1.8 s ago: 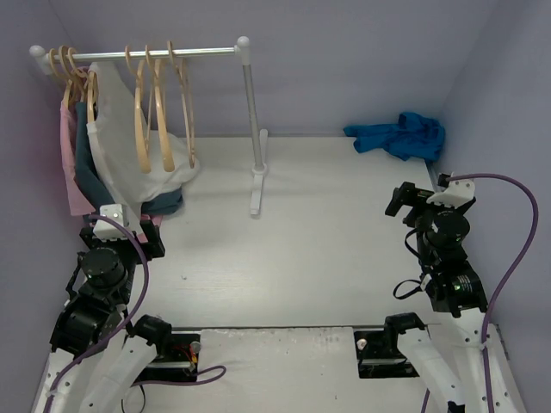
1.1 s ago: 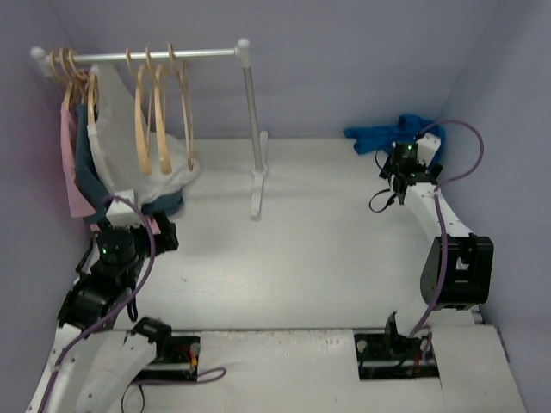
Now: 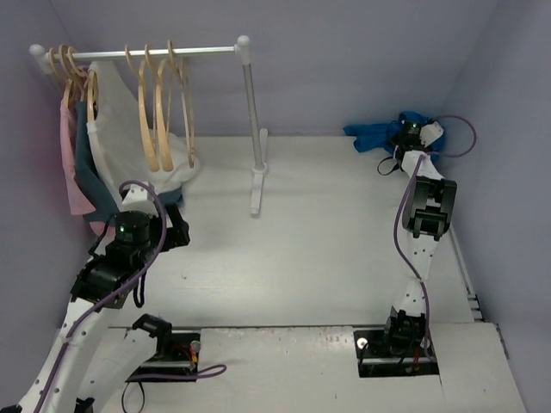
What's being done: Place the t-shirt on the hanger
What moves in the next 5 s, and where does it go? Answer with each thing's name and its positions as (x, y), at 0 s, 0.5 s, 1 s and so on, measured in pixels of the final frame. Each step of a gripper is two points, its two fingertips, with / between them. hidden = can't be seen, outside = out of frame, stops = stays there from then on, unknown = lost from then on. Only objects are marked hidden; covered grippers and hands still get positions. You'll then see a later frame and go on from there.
blue t-shirt: (402, 137) (388, 132) (345, 146) (270, 200) (272, 243) (273, 243) (273, 243) (273, 243) (273, 243) (273, 241) (272, 237)
robot's left gripper: (158, 229)/(185, 224) (158, 230)/(186, 225) (145, 204)/(175, 201) (154, 206)/(183, 205) (167, 223)/(194, 223) (212, 224)/(236, 222) (244, 252)/(264, 255) (257, 268)/(277, 272) (266, 278)/(285, 281) (278, 285)/(296, 287) (290, 282)/(290, 282)
robot's right gripper: (396, 146)/(406, 158) (396, 154)/(396, 154) (353, 81)/(353, 81) (290, 154)/(290, 154) (282, 283)/(299, 269) (309, 229)/(323, 226) (297, 236)/(309, 230) (292, 239)/(302, 233) (293, 228)/(293, 228) (294, 223)/(294, 223) (294, 220)/(294, 220)

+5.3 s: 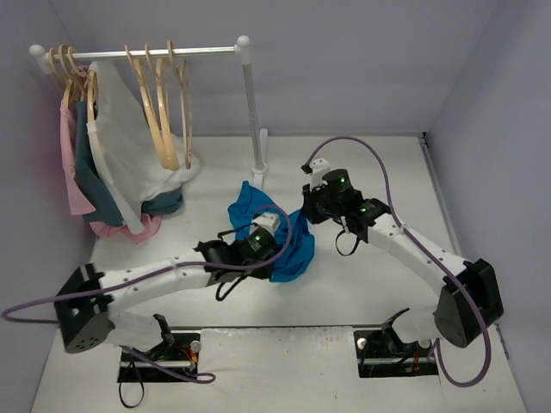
blue t-shirt: (271, 234) (266, 193) (279, 147) (266, 223) (262, 248) stops
wooden hanger: (184, 103) (184, 103) (185, 103) (187, 103) (189, 103) (188, 103) (187, 103) (186, 103) (186, 103) (189, 99) (192, 112)
robot's left gripper: (270, 266)/(270, 266) (224, 147)/(224, 147) (202, 77)/(202, 77) (225, 194)/(225, 194) (226, 229)/(231, 230) (221, 191)/(246, 194) (186, 121)/(215, 116) (183, 122)/(209, 119) (188, 123)/(200, 122) (193, 117)/(193, 117) (186, 111)/(186, 111)
robot's right gripper: (303, 211)/(303, 211) (325, 127)/(325, 127) (341, 56)/(341, 56) (317, 184)/(317, 184) (307, 230)/(307, 230) (304, 223)/(304, 223) (303, 220)/(303, 220) stops

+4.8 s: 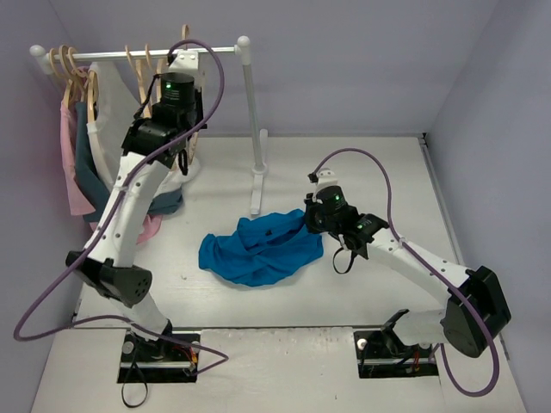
blue t-shirt: (263, 249) (263, 249) (263, 249) (264, 248) (265, 247) (271, 244) (285, 237) (293, 231) (292, 233) (296, 234) (301, 234)
wooden hanger: (191, 96) (193, 142) (230, 218) (234, 230) (241, 233) (257, 222) (277, 209) (289, 205) (292, 207) (295, 210) (302, 211)
robot's left gripper: (191, 111)/(191, 111) (181, 150)/(181, 150) (207, 232)/(207, 232) (211, 247)/(211, 247) (218, 240)/(218, 240) (235, 230)/(235, 230) (253, 218)/(253, 218) (264, 210)/(264, 210) (266, 218)/(266, 218) (266, 221)/(266, 221) (271, 213)/(271, 213)
robot's right gripper: (306, 218)/(306, 218) (306, 218)/(306, 218) (306, 211)/(306, 211) (309, 213)/(309, 213) (305, 209)/(305, 209) (289, 199)/(289, 199) (286, 190)/(286, 190) (287, 187)/(288, 187) (300, 192)/(312, 183) (324, 193)/(341, 174) (315, 205)/(326, 185)

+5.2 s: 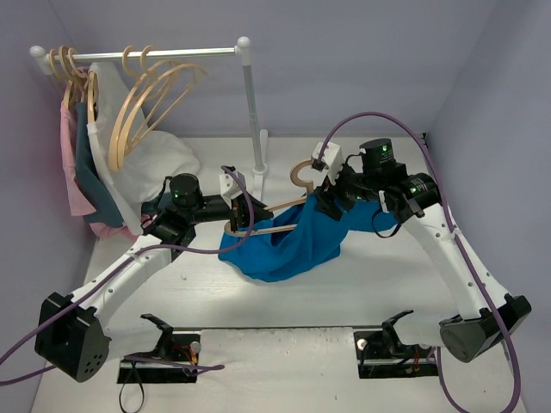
blue t-shirt: (302, 234) (305, 236) (308, 238) (310, 238) (311, 237) (312, 236) (312, 236) (306, 235) (301, 225) (296, 192) (300, 199)
wooden hanger: (305, 210) (304, 207) (303, 206) (304, 202) (305, 202) (306, 201) (308, 198) (308, 205) (307, 197) (297, 151) (290, 157)
robot's left gripper: (271, 212)/(271, 212) (269, 205)/(269, 205) (247, 170)/(256, 186) (247, 205)/(263, 211) (255, 221)/(271, 224) (260, 224)/(267, 224) (247, 215)/(247, 215) (228, 194)/(228, 194) (232, 172)/(232, 172) (234, 143)/(234, 143) (254, 148)/(254, 148)
robot's right gripper: (315, 205)/(323, 188) (316, 204)/(316, 202) (315, 209)/(315, 208) (314, 201)/(314, 200) (314, 201)/(315, 200) (316, 201)/(317, 200) (319, 200)/(320, 199) (325, 210)/(325, 209) (321, 201)/(321, 200) (311, 152)/(311, 151) (299, 152)/(300, 151)

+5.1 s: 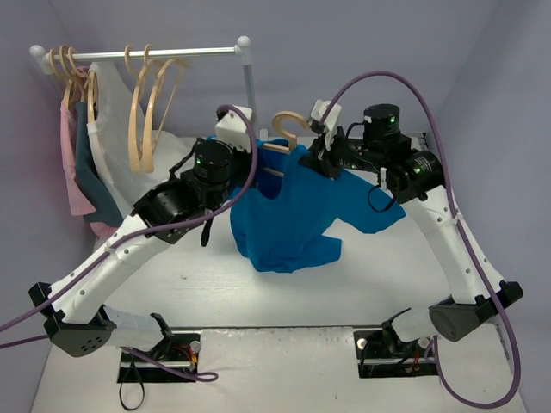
blue t-shirt: (301, 202) (298, 206) (291, 206) (290, 214) (289, 219) (288, 220) (288, 220) (288, 222) (288, 224) (285, 219) (270, 180)
wooden hanger: (288, 161) (289, 167) (289, 169) (287, 181) (287, 190) (286, 193) (286, 194) (288, 196) (286, 196) (282, 185) (266, 131)
robot's left gripper: (255, 156)/(255, 156) (257, 168)/(262, 171) (224, 128)/(235, 141) (237, 162)/(240, 176) (242, 178)/(243, 192) (249, 185)/(249, 194) (250, 192)/(250, 198) (253, 198)/(253, 199) (250, 200)/(250, 201) (244, 197)/(244, 197) (229, 154)/(229, 155)
robot's right gripper: (299, 158)/(300, 157) (301, 165)/(302, 164) (301, 167)/(301, 166) (299, 180)/(299, 179) (297, 187)/(298, 186) (297, 190)/(297, 188) (296, 191)/(297, 189) (297, 193)/(297, 192) (322, 196)/(325, 189) (336, 195)/(343, 183) (360, 156)/(390, 131)

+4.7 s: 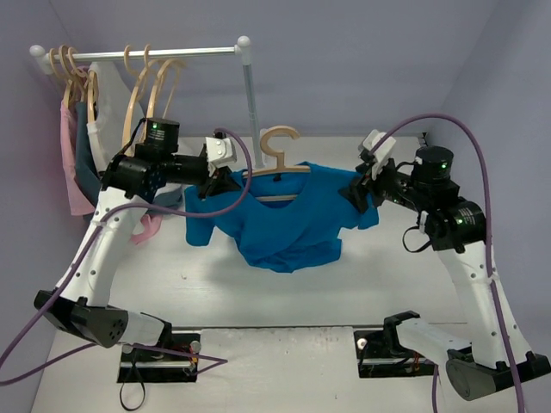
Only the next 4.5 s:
blue t-shirt: (282, 215) (258, 150) (238, 184) (221, 211) (216, 190) (219, 171) (222, 167) stops
wooden hanger: (280, 177) (254, 89) (232, 122) (205, 150) (186, 117) (191, 97) (198, 99) stops
robot's left gripper: (241, 185)/(241, 186) (209, 119)/(209, 119) (174, 131)/(174, 132) (181, 180)/(181, 180) (175, 146)/(175, 146) (183, 108)/(183, 108) (189, 125)/(201, 127) (122, 143)/(159, 146) (103, 230)/(139, 228) (109, 246)/(143, 243)
robot's right gripper: (340, 188)/(354, 170) (394, 129)/(438, 105) (377, 133)/(417, 112) (363, 148)/(400, 129) (359, 156)/(394, 136) (364, 166)/(401, 145) (361, 174)/(397, 155) (367, 174)/(404, 161) (393, 175)/(433, 178) (396, 172)/(436, 178)

